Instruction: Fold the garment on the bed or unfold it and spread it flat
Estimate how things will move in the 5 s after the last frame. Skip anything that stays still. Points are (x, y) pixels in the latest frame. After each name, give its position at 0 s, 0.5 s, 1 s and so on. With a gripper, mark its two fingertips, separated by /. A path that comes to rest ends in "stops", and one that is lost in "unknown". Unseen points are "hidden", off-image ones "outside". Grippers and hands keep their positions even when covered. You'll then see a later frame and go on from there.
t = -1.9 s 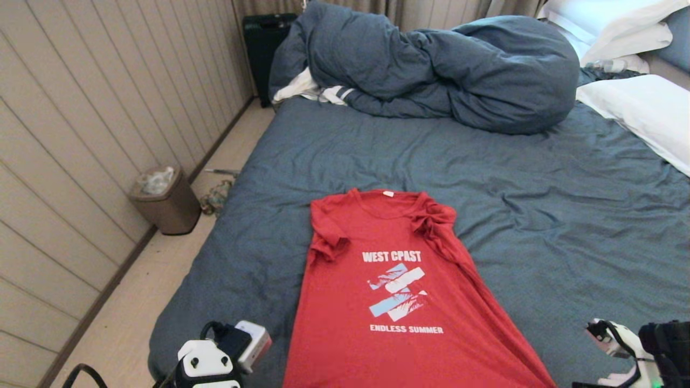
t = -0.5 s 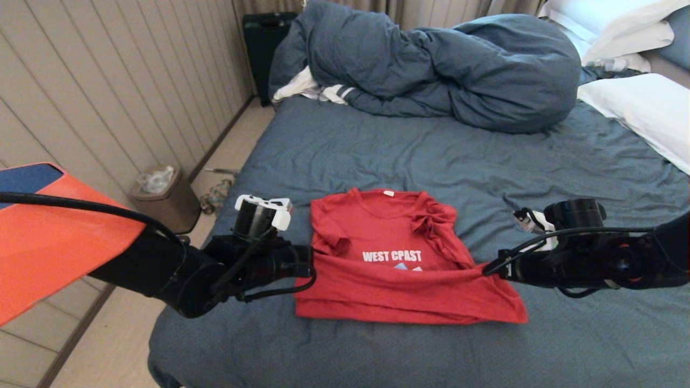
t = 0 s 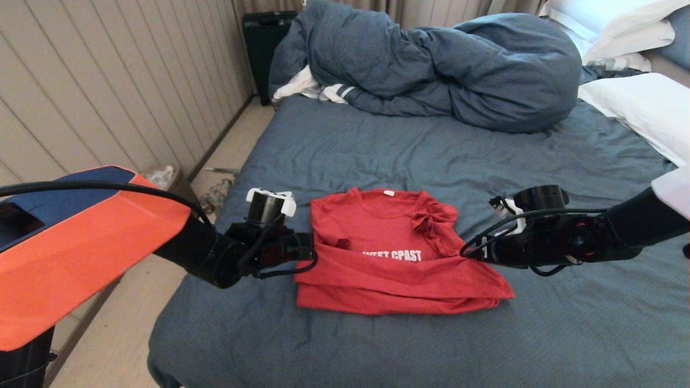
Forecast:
red printed T-shirt: (395, 259) (393, 255) (392, 252) (391, 250) stops
robot's left gripper: (305, 242)/(306, 242) (306, 232)/(306, 232) (308, 228)/(309, 228) (307, 222)/(307, 222) (303, 216)/(305, 216) (291, 215)/(314, 215) (282, 211)/(316, 210) (277, 212)/(315, 211) (289, 235)/(292, 235) (293, 245)/(305, 245) (287, 245)/(316, 246)
robot's right gripper: (468, 256)/(469, 256) (465, 245)/(466, 246) (462, 240)/(463, 240) (461, 234)/(462, 234) (457, 225)/(458, 225) (456, 225)/(457, 226) (448, 226)/(466, 228) (454, 226)/(483, 229) (497, 258)/(498, 258) (496, 263)/(512, 265) (487, 262)/(521, 267)

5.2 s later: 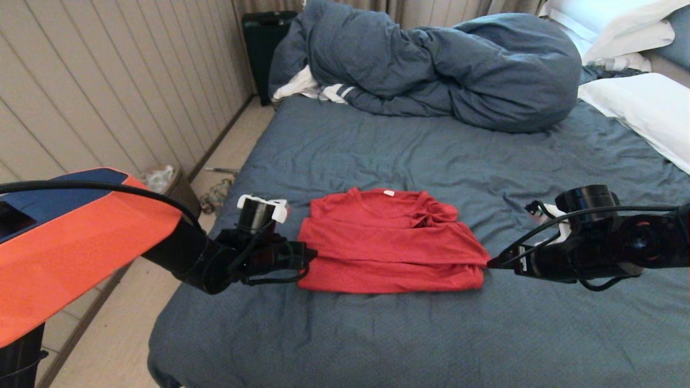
red printed T-shirt: (389, 245) (389, 245) (389, 245) (389, 245) (389, 245) (389, 245) (390, 246) (391, 251) (392, 256) stops
robot's left gripper: (283, 250)/(316, 252) (279, 265)/(317, 267) (285, 260)/(323, 262) (293, 265)/(320, 267) (310, 266)/(310, 266) (309, 266)/(310, 266) (310, 265)/(310, 265) (308, 265)/(309, 265) (308, 282)/(308, 282) (310, 297)/(311, 297) (313, 281)/(313, 281)
robot's right gripper: (486, 267)/(523, 272) (480, 284)/(521, 291) (465, 276)/(506, 285) (464, 277)/(506, 285) (458, 278)/(500, 286) (443, 275)/(483, 282) (450, 280)/(467, 282) (460, 287)/(463, 287) (467, 296)/(469, 297) (473, 307)/(476, 307) (472, 300)/(474, 300)

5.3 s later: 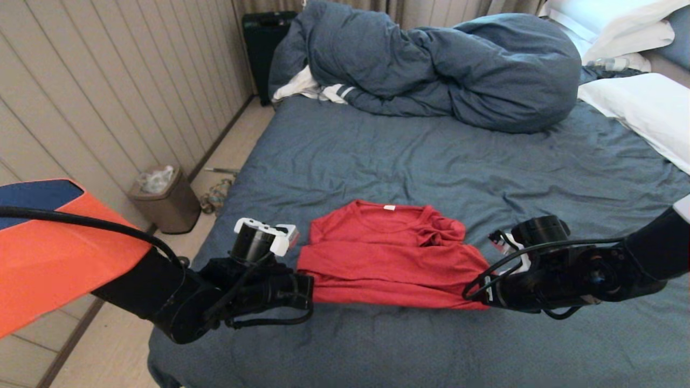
red printed T-shirt: (392, 260) (392, 261) (391, 262) (391, 263) (391, 263) (391, 264) (390, 267) (391, 278) (393, 287) (394, 291) (395, 293)
robot's left gripper: (309, 283)/(310, 284) (311, 289)/(312, 289) (295, 288)/(315, 291) (289, 292)/(322, 297) (298, 294)/(325, 300) (316, 298)/(317, 298) (310, 303)/(311, 303) (315, 319)/(316, 319) (311, 330)/(312, 331) (302, 328)/(320, 336) (285, 312)/(322, 326)
robot's right gripper: (473, 299)/(475, 300) (473, 300)/(476, 300) (473, 300)/(476, 301) (472, 301)/(475, 301) (472, 299)/(474, 299) (472, 299)/(475, 299) (474, 302)/(477, 303) (481, 310)/(484, 310) (487, 325)/(490, 325) (478, 328)/(500, 330) (476, 318)/(513, 321)

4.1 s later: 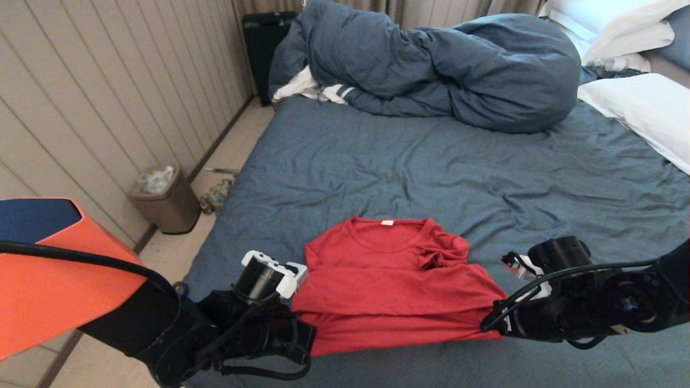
robot's left gripper: (310, 332)/(311, 332) (298, 329)/(322, 339) (279, 300)/(317, 313) (300, 284)/(300, 284) (297, 290)/(310, 293) (288, 290)/(320, 298) (292, 292)/(317, 298) (304, 290)/(305, 291) stops
robot's right gripper: (488, 327)/(491, 327) (475, 328)/(503, 330) (478, 312)/(518, 316) (500, 289)/(502, 290) (501, 286)/(502, 286) (501, 288)/(502, 288) (500, 288)/(501, 288) (500, 289)/(502, 289) (507, 296)/(509, 296) (494, 303)/(516, 307) (490, 309)/(515, 313)

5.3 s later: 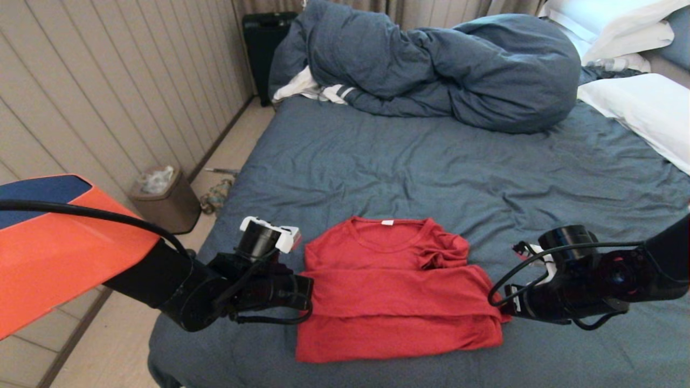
robot's left gripper: (307, 286)/(307, 287) (305, 278)/(306, 278) (305, 252)/(305, 253) (302, 233)/(303, 233) (301, 234)/(301, 234) (294, 233)/(294, 233) (292, 232)/(293, 232) (293, 233)/(293, 233) (293, 230)/(294, 230) (278, 230)/(302, 229) (276, 224)/(291, 223)
robot's right gripper: (500, 312)/(502, 312) (505, 301)/(507, 301) (502, 268)/(503, 268) (482, 243)/(483, 243) (474, 237)/(475, 237) (473, 234)/(475, 235) (476, 230)/(477, 230) (473, 229)/(474, 229) (471, 226)/(472, 227) (461, 223)/(483, 229) (480, 216)/(486, 218)

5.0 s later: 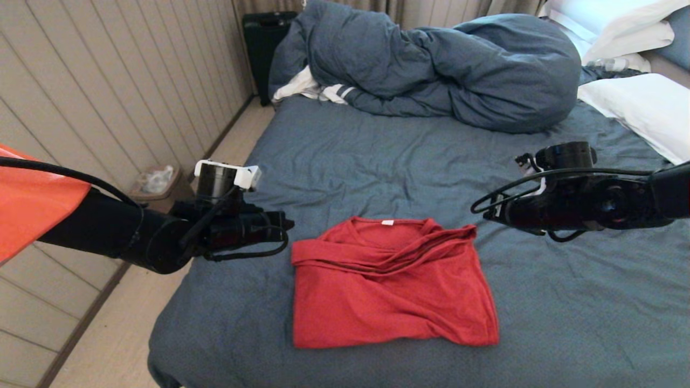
robot's left gripper: (276, 224)/(291, 223) (317, 247)/(318, 247) (326, 264)/(326, 264) (328, 271)/(329, 272) (335, 270)/(336, 270) (322, 244)/(323, 245) (318, 244)/(319, 244) (294, 256)/(312, 258) (279, 259)/(311, 261) (281, 255)/(317, 257) (283, 251)/(316, 253)
robot's right gripper: (480, 216)/(486, 218) (474, 227)/(475, 227) (471, 229)/(472, 229) (470, 232)/(472, 232) (470, 234)/(472, 234) (470, 234)/(471, 235) stops

